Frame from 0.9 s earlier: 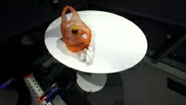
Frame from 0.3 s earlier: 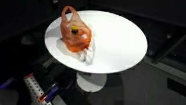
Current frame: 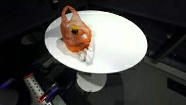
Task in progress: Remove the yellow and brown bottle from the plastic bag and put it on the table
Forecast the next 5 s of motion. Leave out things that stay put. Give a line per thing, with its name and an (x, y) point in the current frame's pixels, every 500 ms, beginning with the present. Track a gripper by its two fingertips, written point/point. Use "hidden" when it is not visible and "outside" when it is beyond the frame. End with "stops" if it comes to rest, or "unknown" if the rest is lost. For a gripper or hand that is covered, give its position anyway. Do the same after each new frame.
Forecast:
black robot gripper: (42, 4)/(56, 10) (42, 4)/(56, 10) (43, 3)/(56, 9) outside outside outside (72, 16)/(83, 22) (72, 18)/(83, 24) (72, 21)/(83, 25) (72, 23)/(82, 27) (70, 25)/(81, 29)

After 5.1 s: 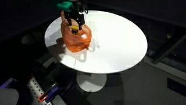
yellow and brown bottle: (75, 34) (75, 34) (75, 33) (75, 29) (78, 27) (89, 29) (101, 32) (102, 40) (101, 46) stops
black robot gripper: (70, 25)/(81, 30) (70, 27)/(79, 30) (72, 28)/(78, 30) (71, 24)/(77, 26) (74, 20)/(80, 23) (86, 23)/(92, 25) (97, 26)/(104, 28) (99, 34)/(105, 36) (99, 41)/(104, 43) (93, 31)/(102, 37) (79, 13)/(92, 20)

